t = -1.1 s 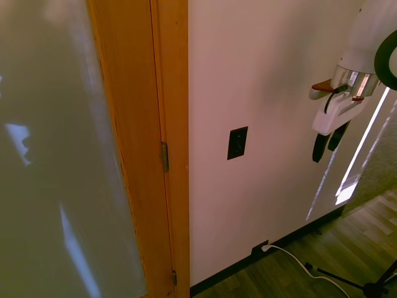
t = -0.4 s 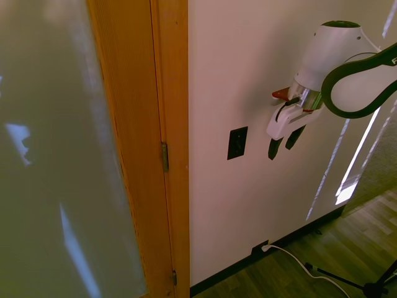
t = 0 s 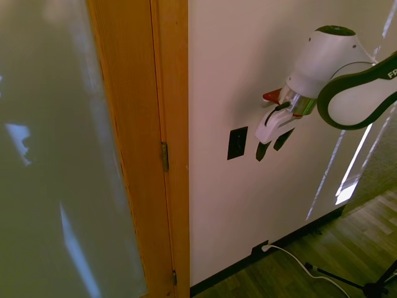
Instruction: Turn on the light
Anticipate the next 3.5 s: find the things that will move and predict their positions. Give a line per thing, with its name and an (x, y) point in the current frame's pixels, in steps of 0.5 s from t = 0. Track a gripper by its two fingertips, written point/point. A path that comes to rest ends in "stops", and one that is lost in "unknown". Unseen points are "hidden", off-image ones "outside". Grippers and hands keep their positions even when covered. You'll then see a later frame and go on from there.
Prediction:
robot gripper: (259, 161)/(275, 150) (241, 165)/(260, 156) (235, 160)/(254, 152) (232, 158)/(251, 150) (234, 156)/(246, 151) (237, 155)/(241, 153) (238, 154)/(241, 153) (242, 141)/(245, 140)

